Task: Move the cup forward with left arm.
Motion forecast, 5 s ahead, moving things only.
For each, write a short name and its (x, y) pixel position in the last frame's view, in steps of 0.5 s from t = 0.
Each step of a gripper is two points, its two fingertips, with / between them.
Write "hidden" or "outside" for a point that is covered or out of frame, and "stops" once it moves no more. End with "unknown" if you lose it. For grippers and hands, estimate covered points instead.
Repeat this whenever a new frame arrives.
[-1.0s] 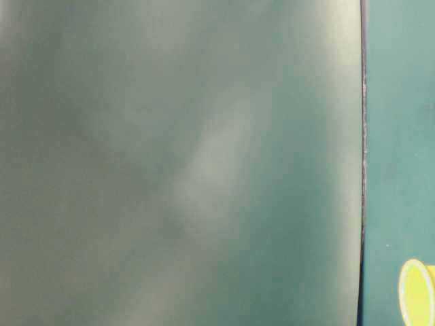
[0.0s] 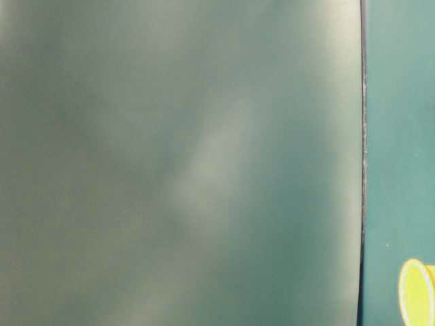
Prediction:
black robot gripper: outside outside outside outside (427, 312)/(434, 325) (425, 292)/(434, 318) (423, 287)/(434, 314) (430, 293)/(434, 323) outside outside outside

